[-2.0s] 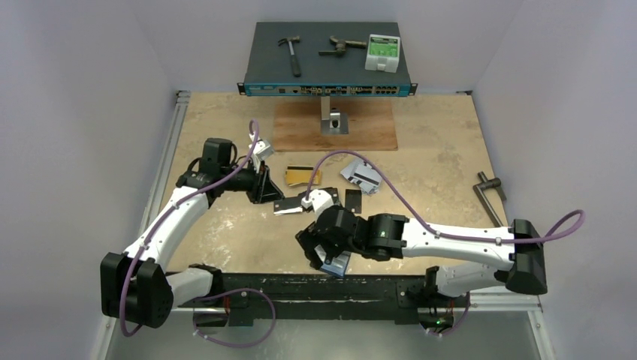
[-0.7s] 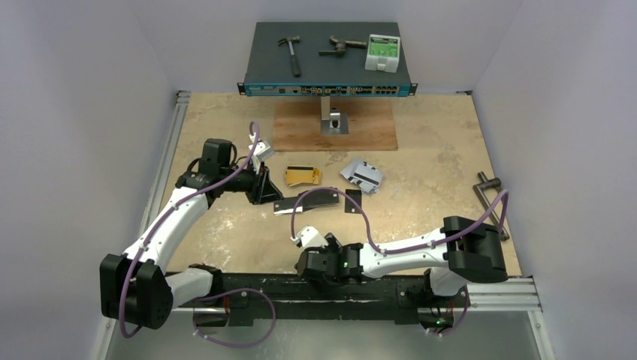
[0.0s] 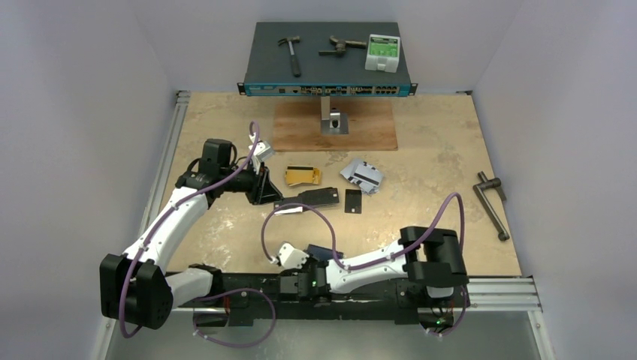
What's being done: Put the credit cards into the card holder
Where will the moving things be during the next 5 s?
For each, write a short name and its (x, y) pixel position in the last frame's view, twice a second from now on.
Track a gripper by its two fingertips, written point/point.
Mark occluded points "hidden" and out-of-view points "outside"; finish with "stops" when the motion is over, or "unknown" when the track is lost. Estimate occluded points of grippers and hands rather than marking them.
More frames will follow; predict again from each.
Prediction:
blue card holder: (323, 258) hidden hidden (301, 214) (296, 207) (294, 209) (300, 226) (308, 247) (311, 253) stops
robot's left gripper: (282, 195)/(284, 198) (282, 195)/(284, 198) (280, 194)/(281, 196) (277, 188)/(279, 190) (287, 202)/(287, 203) (288, 212)/(288, 213) (292, 228)/(292, 228) (293, 246)/(293, 247) (301, 244)/(301, 245) (308, 246)/(308, 246) (306, 239)/(305, 240)
robot's right gripper: (319, 272)/(323, 265) (318, 268)/(320, 266) (330, 236)/(332, 234) (320, 224)/(322, 223) (310, 215)/(312, 215) (296, 210)/(298, 209) (299, 225)/(300, 225) (315, 251)/(319, 252) (312, 244)/(330, 248) (328, 250)/(349, 251) (327, 259)/(336, 260)

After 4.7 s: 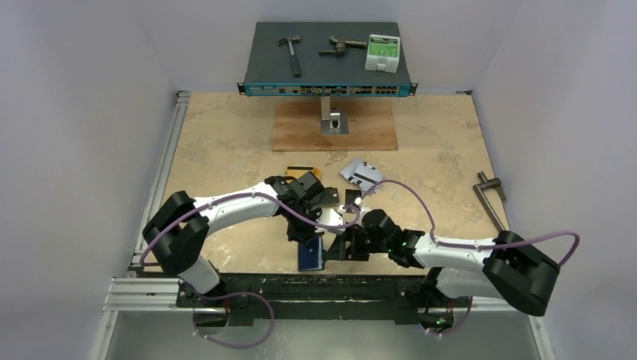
blue card holder: (311, 253) (311, 252) (309, 251) (309, 251) (309, 252) (309, 250) hidden hidden (312, 237) (312, 228) (313, 223)
robot's left gripper: (306, 244)/(306, 244) (306, 236)/(306, 237) (301, 235)/(301, 236) (299, 234)/(299, 235) (298, 241)/(298, 242) (292, 257)/(290, 263) (308, 255)/(305, 264) (313, 249)/(302, 280) (310, 249)/(308, 257) (297, 231)/(295, 244) (297, 221)/(297, 253)
robot's right gripper: (325, 256)/(339, 257) (322, 257)/(332, 259) (318, 257)/(321, 258) (319, 246)/(326, 247) (324, 245)/(335, 244) (322, 241)/(334, 242) (326, 235)/(339, 236) (332, 235)/(345, 236) (327, 227)/(338, 228) (332, 234)/(346, 233) (319, 236)/(333, 228)

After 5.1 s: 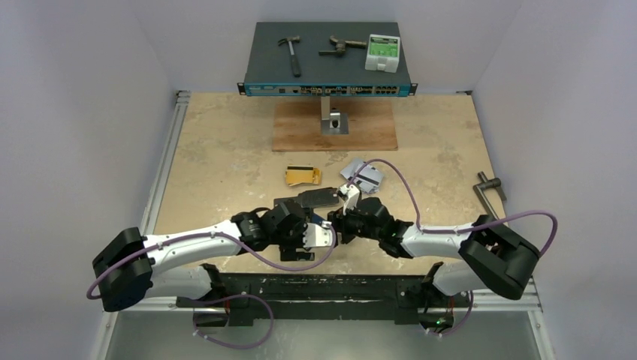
blue card holder: (314, 223) (315, 223) (315, 223) (314, 226) (313, 226) (311, 227) (309, 229) (309, 234) (309, 244) (313, 250) (314, 254)
robot's left gripper: (301, 222)/(301, 251) (306, 225)/(306, 241) (301, 222)/(301, 225) (295, 218)/(296, 219) (296, 221)/(297, 222) (296, 222)/(297, 223) (297, 223)/(297, 224) (298, 226)/(298, 227) (297, 228)/(297, 229) (296, 243)/(296, 245) (300, 260)/(299, 262)
robot's right gripper: (317, 236)/(329, 228) (320, 238)/(331, 230) (320, 238)/(331, 230) (314, 238)/(324, 229) (310, 238)/(320, 230) (305, 241)/(313, 232) (297, 248)/(304, 238) (301, 257)/(305, 248) (315, 257)/(318, 248) (326, 240)/(334, 236) (320, 239)/(329, 235)

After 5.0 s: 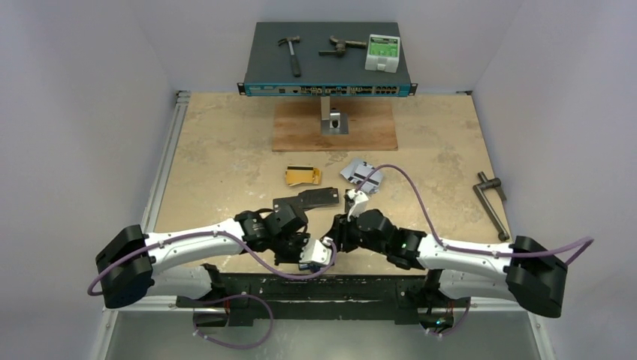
blue card holder: (314, 255) (314, 252) (314, 249) (312, 245) (309, 242) (310, 241) (310, 241) (307, 239) (306, 238) (313, 238) (315, 239)
robot's left gripper: (300, 259)/(299, 261) (297, 240)/(297, 245) (292, 217)/(293, 224) (300, 214)/(299, 221) (298, 222)/(297, 228) (293, 193)/(294, 199) (293, 199)/(295, 205) (296, 204)/(298, 210) (297, 209)/(298, 214) (297, 213)/(298, 217) (300, 214)/(301, 219)
robot's right gripper: (321, 239)/(330, 236) (326, 256)/(335, 253) (327, 268)/(329, 267) (321, 232)/(323, 232) (322, 217)/(345, 219) (312, 245)/(332, 238) (325, 254)/(345, 245) (320, 245)/(338, 235) (318, 242)/(331, 236) (331, 240)/(334, 239) (337, 238)/(343, 238)

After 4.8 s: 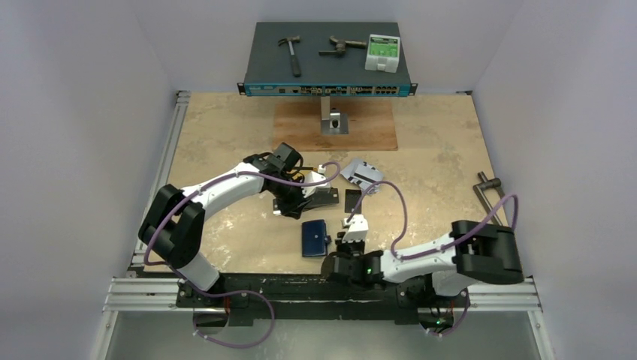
robot's left gripper: (299, 213)/(300, 218) (304, 219)/(305, 223) (307, 220)/(307, 224) (307, 220)/(307, 224) (308, 222)/(308, 226) (310, 222)/(310, 225) (310, 223)/(310, 225) (302, 211)/(303, 215) (289, 161)/(303, 179) (310, 206)/(309, 222) (306, 226)/(306, 227)
robot's right gripper: (338, 241)/(343, 241) (328, 240)/(345, 238) (328, 245)/(347, 241) (326, 238)/(344, 236) (329, 234)/(342, 235) (333, 234)/(346, 236) (322, 241)/(335, 240) (321, 240)/(331, 239) (323, 243)/(331, 242) (325, 242)/(336, 241) (324, 226)/(340, 224)

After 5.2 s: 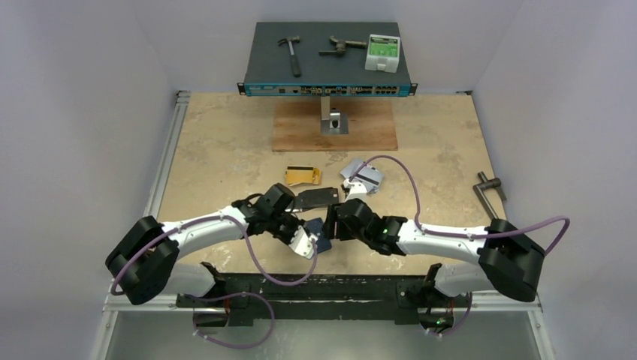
robot's right gripper: (323, 227)/(339, 225) (315, 227)/(330, 223) (326, 229)/(337, 226) (324, 231)/(335, 228) (327, 230)/(334, 228) (334, 229)/(336, 228) (334, 229)/(336, 228) (326, 233)/(328, 232) stops

